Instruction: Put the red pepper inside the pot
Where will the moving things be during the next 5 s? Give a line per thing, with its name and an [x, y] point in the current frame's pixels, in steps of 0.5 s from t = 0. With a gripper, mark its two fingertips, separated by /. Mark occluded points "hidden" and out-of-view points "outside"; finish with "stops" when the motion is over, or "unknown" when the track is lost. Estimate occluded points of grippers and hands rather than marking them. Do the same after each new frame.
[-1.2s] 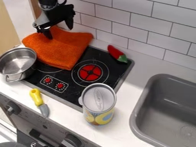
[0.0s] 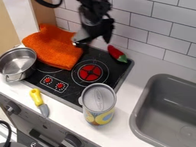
red toy chili pepper: [117, 54] [117, 54] [117, 54] [117, 54] [117, 54] [117, 54] [117, 54] [114, 55] [107, 54] [100, 49] [79, 44]
black robot gripper: [87, 53]/[108, 43] [99, 57]/[119, 48] [108, 60]/[127, 49] [110, 62]/[130, 53] [112, 64]/[131, 55] [113, 64]/[130, 56] [114, 63]/[128, 57] [111, 64]/[123, 59] [103, 64]/[116, 59] [95, 59]/[109, 55] [73, 56]/[88, 51]

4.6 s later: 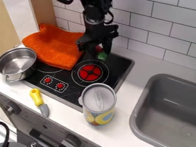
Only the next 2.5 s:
red toy chili pepper: [98, 48] [74, 43] [47, 40] [23, 46] [17, 52] [16, 62]
black robot gripper: [94, 58]/[107, 54] [68, 55]/[83, 51] [39, 49]/[54, 46] [11, 53]/[26, 52] [5, 60]/[20, 59] [1, 64]/[23, 62]

